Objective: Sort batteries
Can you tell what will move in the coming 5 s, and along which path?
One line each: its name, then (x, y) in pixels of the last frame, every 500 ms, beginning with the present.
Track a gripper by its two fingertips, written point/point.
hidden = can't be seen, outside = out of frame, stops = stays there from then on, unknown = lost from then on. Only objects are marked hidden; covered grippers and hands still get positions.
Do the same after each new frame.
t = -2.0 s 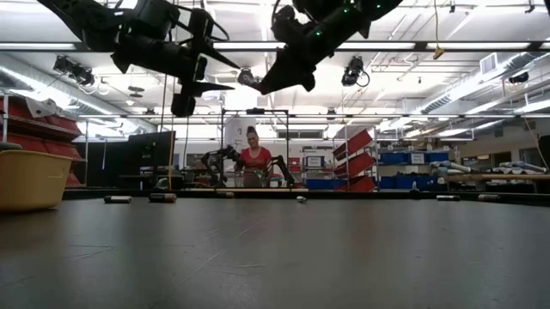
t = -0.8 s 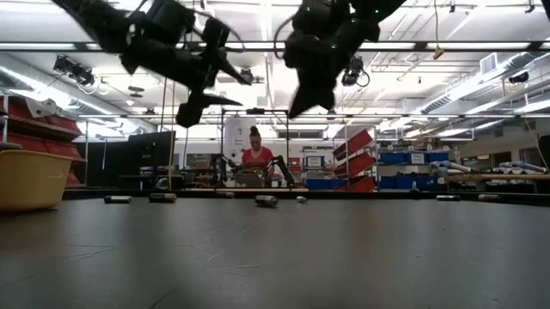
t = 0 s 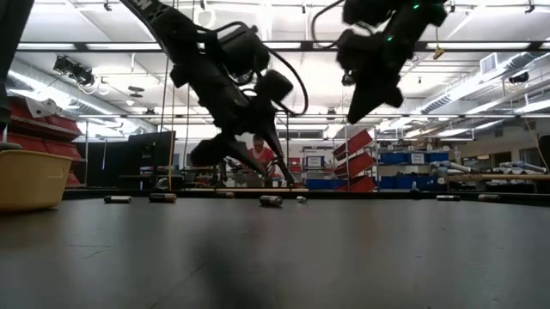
black and copper battery: (271, 201) (271, 201) (271, 201) (271, 201) (271, 201) (271, 201) (267, 201) (260, 192) (238, 145) (217, 98) (176, 86)
robot's left gripper: (263, 173)/(280, 157) (266, 177)/(287, 167) (277, 175)/(300, 169) (294, 160)/(316, 152) (277, 161)/(294, 155) (266, 187)/(286, 181) (256, 206)/(277, 202) (256, 207)/(262, 207) (258, 163)/(264, 164) (212, 104)/(219, 104) (148, 67)/(157, 67)
robot's right gripper: (350, 122)/(350, 122) (377, 87)/(377, 87) (379, 77)/(379, 77) (386, 71)/(386, 71) (417, 19)/(417, 19) (438, 1)/(437, 2) (441, 24)/(440, 24) (438, 13)/(438, 13) (432, 5)/(432, 5) (431, 3)/(430, 3) outside

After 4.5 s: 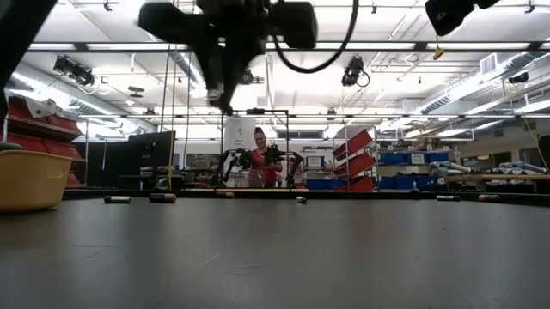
black and copper battery: (217, 98) (176, 86) (135, 74) (79, 96) hidden hidden hidden hidden hidden hidden hidden
robot's left gripper: (212, 104)/(219, 104) (148, 67)/(157, 67) (135, 78)/(143, 78) (73, 98)/(81, 98) (17, 129)/(26, 131) (5, 178)/(25, 181) (39, 148)/(66, 151) (137, 123)/(154, 121) (212, 121)/(224, 117) (230, 122)/(238, 118) (188, 146)/(197, 144)
robot's right gripper: (431, 3)/(430, 3) outside outside (390, 8)/(390, 8) (378, 7)/(378, 7) (376, 3)/(376, 3) (366, 9)/(366, 9) (335, 25)/(335, 25) (328, 63)/(328, 63) (304, 78)/(304, 78) (293, 81)/(293, 82)

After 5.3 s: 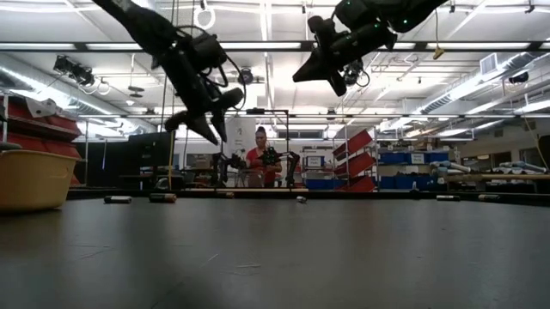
black and copper battery: (225, 195) (225, 195) (225, 195) (225, 195) (225, 195) (224, 195) (222, 190) (218, 167) (171, 143) (124, 119) hidden
robot's left gripper: (217, 144)/(226, 141) (225, 165)/(239, 161) (223, 177)/(238, 176) (217, 188)/(233, 187) (215, 190)/(231, 188) (212, 199)/(228, 198) (220, 200)/(224, 200) (227, 167)/(231, 167) (211, 132)/(215, 132) (129, 118)/(133, 117) (14, 98)/(18, 95)
robot's right gripper: (293, 77)/(293, 78) (296, 72)/(296, 72) (297, 72)/(297, 72) (296, 65)/(296, 65) (298, 64)/(298, 64) (307, 61)/(307, 61) (307, 60)/(307, 60) (307, 60)/(307, 61) (312, 63)/(312, 63) (307, 59)/(307, 59) (304, 68)/(304, 68)

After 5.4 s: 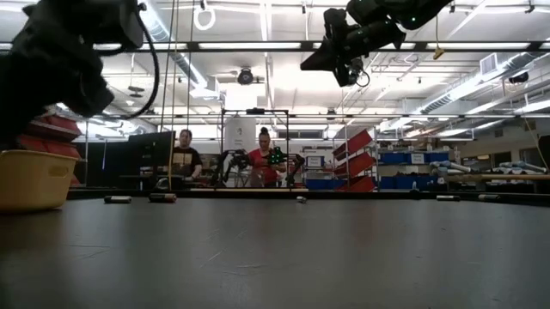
slim dark battery: hidden hidden hidden hidden hidden hidden hidden hidden hidden (168, 197) (179, 197)
robot's left gripper: outside/(2, 138) (11, 171)/(23, 166) (86, 117)/(103, 107) (145, 136)/(162, 132) (155, 181)/(171, 180) (158, 203)/(174, 202) (160, 194)/(172, 195) (149, 185)/(153, 185) (139, 202)/(141, 203) (141, 206)/(141, 206) (170, 157)/(170, 157)
robot's right gripper: (301, 65)/(301, 65) (301, 65)/(301, 65) (301, 65)/(301, 65) (299, 63)/(299, 63) (289, 49)/(289, 49) (291, 52)/(291, 52) (294, 54)/(294, 54) (293, 52)/(293, 52) (291, 51)/(291, 51) stops

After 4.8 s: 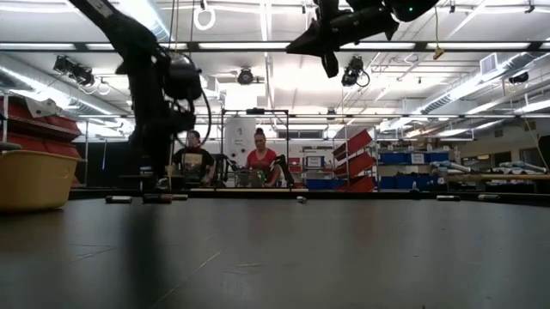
slim dark battery: (178, 197) (180, 197) (180, 196) (148, 196) (146, 196) (147, 196) (147, 196) (147, 196) (147, 196) (146, 197) (153, 191)
robot's left gripper: (160, 178)/(160, 178) (171, 146)/(172, 146) (185, 178)/(197, 180) (172, 202)/(187, 204) (169, 184)/(184, 186) (149, 180)/(162, 185) (144, 183)/(157, 187) (147, 188)/(161, 190) (145, 198)/(158, 199) (148, 199)/(152, 199) (150, 197)/(152, 197)
robot's right gripper: (287, 47)/(287, 47) (287, 49)/(287, 51) (283, 43)/(283, 46) (284, 37)/(285, 39) stops

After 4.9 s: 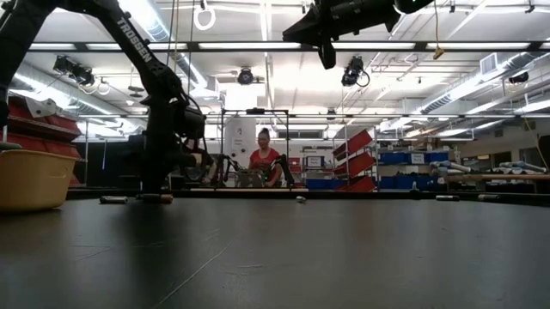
slim dark battery: (148, 197) (174, 168) (256, 79) (281, 40) (291, 39) (288, 50) (294, 51) (302, 47) hidden hidden hidden
robot's left gripper: (148, 199)/(150, 199) (178, 166)/(179, 166) (254, 79)/(255, 77) (281, 40)/(281, 37) (292, 39)/(293, 37) (292, 49)/(293, 45) (280, 66)/(287, 51) (245, 88)/(253, 77) (254, 78)/(260, 67) stops
robot's right gripper: (283, 33)/(284, 35) (286, 40)/(286, 41) (289, 56)/(290, 61) (281, 43)/(283, 51) (279, 48)/(281, 55) (282, 54)/(282, 56) (293, 51)/(293, 53) (317, 61)/(318, 63) (459, 40)/(459, 42) outside outside

